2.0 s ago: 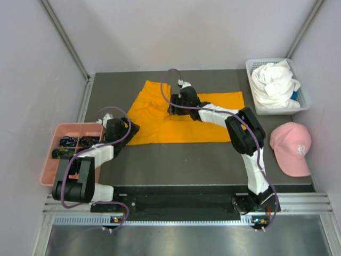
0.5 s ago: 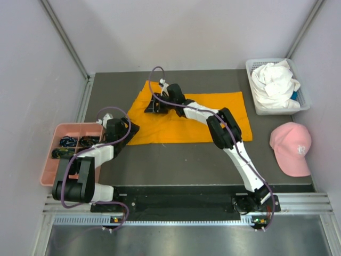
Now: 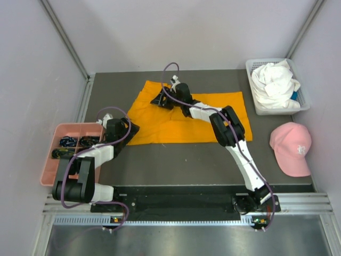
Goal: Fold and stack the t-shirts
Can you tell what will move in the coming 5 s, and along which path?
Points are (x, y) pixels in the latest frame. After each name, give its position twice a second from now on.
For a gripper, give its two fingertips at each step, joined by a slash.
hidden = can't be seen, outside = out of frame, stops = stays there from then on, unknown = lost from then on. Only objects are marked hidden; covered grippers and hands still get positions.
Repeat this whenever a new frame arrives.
robot's left gripper: (129, 138)/(138, 128) (129, 138)/(138, 128) (121, 142)/(133, 130) (115, 141)/(128, 129) (118, 146)/(131, 135) (118, 148)/(131, 137) (118, 148)/(131, 137) (118, 148)/(131, 137) (118, 148)/(131, 137) (118, 148)/(131, 137) (121, 144)/(129, 137)
robot's right gripper: (151, 103)/(158, 105) (160, 92)/(166, 95) (176, 81)/(186, 82) (211, 120)/(225, 122) (237, 136)/(251, 142) (241, 137)/(253, 145) (245, 137)/(254, 145) (249, 134)/(256, 141) (246, 134)/(252, 140) (248, 140)/(248, 140) (248, 140)/(248, 140)

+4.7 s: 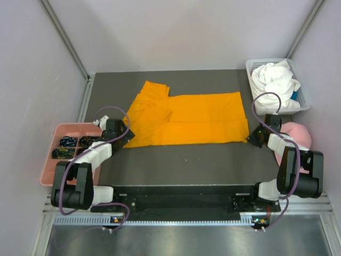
orange t-shirt: (184, 117) (184, 118) (185, 123) (187, 131) (186, 135) stops
robot's left gripper: (119, 146)/(131, 136) (127, 142)/(127, 142) (127, 146)/(127, 146) (125, 151)/(125, 151) (123, 153)/(123, 153) (114, 161)/(125, 147) (110, 141)/(123, 128) (119, 108)/(132, 99) (123, 101)/(136, 92) (123, 96)/(136, 88) (121, 97)/(135, 89)
robot's right gripper: (248, 140)/(248, 140) (248, 140)/(248, 140) (248, 147)/(248, 147) (256, 152)/(256, 152) (256, 152)/(257, 153) (256, 150)/(259, 154) (254, 144)/(259, 149) (248, 118)/(255, 123) (234, 109)/(245, 112) (237, 106)/(247, 108) (236, 110)/(246, 111)

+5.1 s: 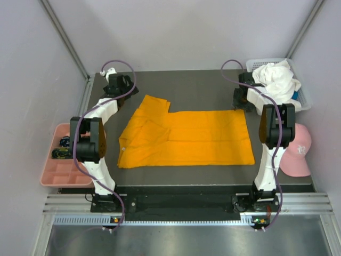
robot's left gripper: (121, 97)/(135, 89) (120, 97)/(133, 89) (118, 97)/(132, 88) (120, 99)/(133, 91) (131, 94)/(144, 89) (141, 97)/(151, 94) (143, 96)/(149, 95) (145, 97)/(151, 96) (150, 96)/(150, 96) (147, 96)/(147, 96) (145, 94)/(145, 94)
robot's right gripper: (237, 110)/(246, 111) (239, 111)/(246, 112) (241, 111)/(244, 111) (243, 111)/(243, 111) (243, 111)/(243, 111) (243, 111)/(243, 111) (243, 111)/(243, 111) (243, 111)/(243, 111) (243, 111)/(243, 111) (242, 110)/(242, 110) (242, 105)/(242, 105)

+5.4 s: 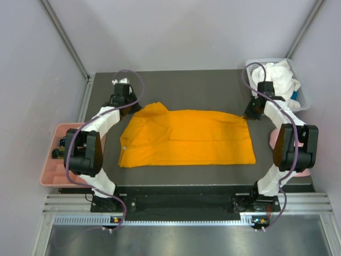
orange t-shirt: (186, 138) (186, 142) (186, 143) (186, 146) (186, 147) stops
robot's left gripper: (140, 108)/(140, 108) (136, 121)/(136, 121) (131, 119)/(131, 119) (127, 128)/(127, 128) (124, 135)/(124, 135) (125, 140)/(125, 140) (127, 145)/(127, 145) (127, 149)/(127, 149) (126, 149)/(127, 149) (122, 155)/(129, 148) (117, 153)/(128, 141)
robot's right gripper: (245, 118)/(245, 118) (248, 123)/(248, 123) (250, 127)/(250, 127) (252, 128)/(252, 128) (252, 135)/(252, 135) (252, 142)/(252, 142) (253, 145)/(253, 145) (252, 149)/(252, 149) (250, 148)/(253, 151) (250, 147)/(254, 150) (243, 142)/(249, 146)

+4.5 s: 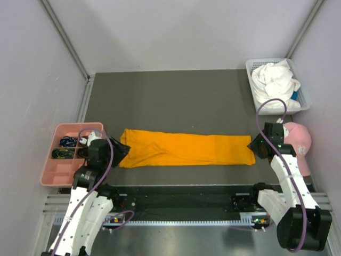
robot's left gripper: (121, 155)/(129, 147) (117, 153)/(129, 140) (118, 146)/(131, 134) (122, 142)/(135, 131) (128, 137)/(141, 127) (130, 140)/(143, 131) (126, 151)/(139, 141) (122, 143)/(135, 132) (120, 129)/(132, 118) (123, 130)/(133, 120) (125, 131)/(133, 122)
robot's right gripper: (250, 146)/(254, 150) (242, 142)/(248, 146) (217, 138)/(225, 140) (207, 139)/(215, 139) (221, 139)/(232, 141) (222, 135)/(233, 137) (212, 126)/(222, 128) (211, 127)/(222, 129) (212, 130)/(222, 132) stops

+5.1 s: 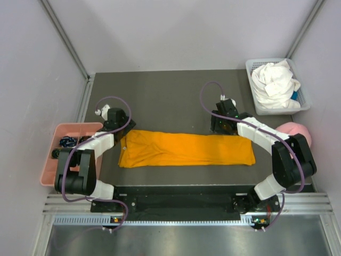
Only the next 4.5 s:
orange t-shirt: (186, 149) (186, 149) (186, 149) (184, 147) (182, 140) (181, 132) (183, 126) (182, 126) (180, 127) (171, 132)
robot's left gripper: (125, 131)/(133, 123) (128, 130)/(130, 128) (128, 130)/(128, 130) (128, 122)/(128, 122) (135, 108)/(135, 108) (145, 92)/(145, 92) (153, 80)/(153, 80) (155, 80)/(155, 80) stops
robot's right gripper: (212, 130)/(223, 132) (212, 130)/(223, 132) (215, 130)/(226, 131) (223, 132)/(234, 135) (221, 132)/(232, 135) (222, 131)/(233, 134) (223, 132)/(233, 134) (222, 134)/(233, 137) (207, 143)/(218, 143) (190, 153)/(202, 152)

